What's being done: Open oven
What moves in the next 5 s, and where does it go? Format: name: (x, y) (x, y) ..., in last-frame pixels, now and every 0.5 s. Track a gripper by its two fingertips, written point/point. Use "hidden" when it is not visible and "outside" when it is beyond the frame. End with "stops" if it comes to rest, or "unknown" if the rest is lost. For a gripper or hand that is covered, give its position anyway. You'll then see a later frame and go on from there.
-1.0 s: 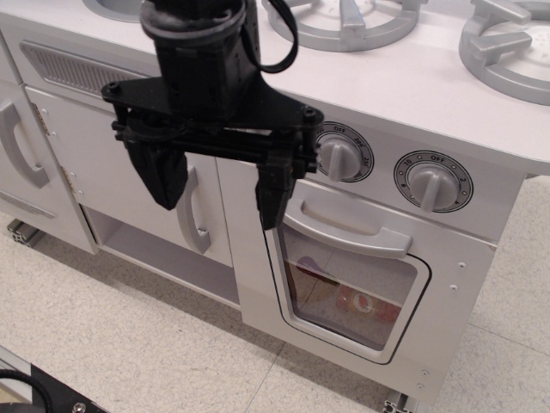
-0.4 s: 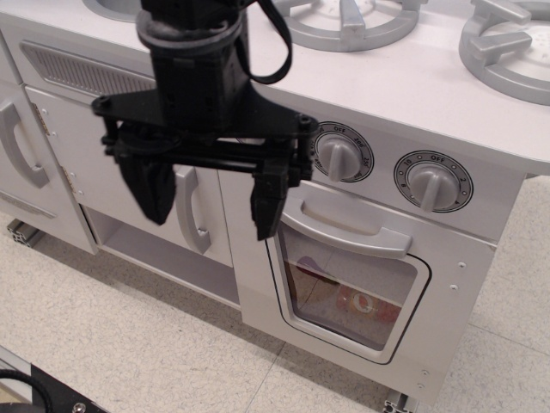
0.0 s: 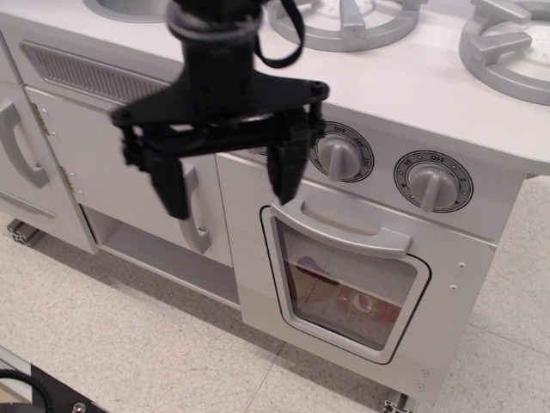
white oven door with window and handle: (345, 281) (345, 281) (345, 281) (345, 281) (345, 281) (345, 281) (345, 281) (341, 295) (337, 318) stops
black robot gripper: (181, 218)/(283, 203) (229, 251)/(302, 213) (278, 285)/(321, 224) (290, 285)/(328, 226) (290, 286)/(327, 229) (293, 279)/(329, 226) (297, 282)/(332, 226) (268, 298)/(310, 241) (173, 298)/(229, 244) (164, 231)/(237, 205) (163, 213)/(231, 194)

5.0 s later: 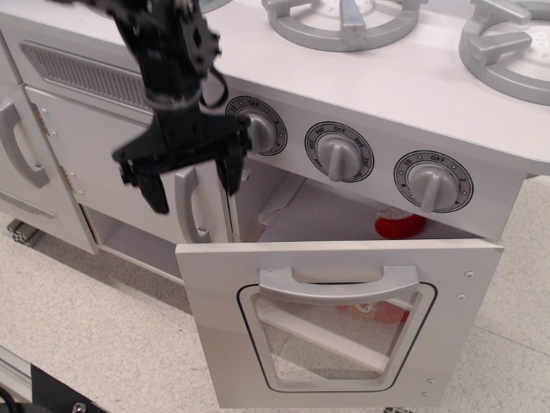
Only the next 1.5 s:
white oven door with window and handle: (335, 321) (353, 344) (382, 384) (431, 401)
black robot gripper: (163, 213)/(231, 194) (194, 285)/(257, 252) (242, 375)/(302, 327) (296, 411)/(361, 384)

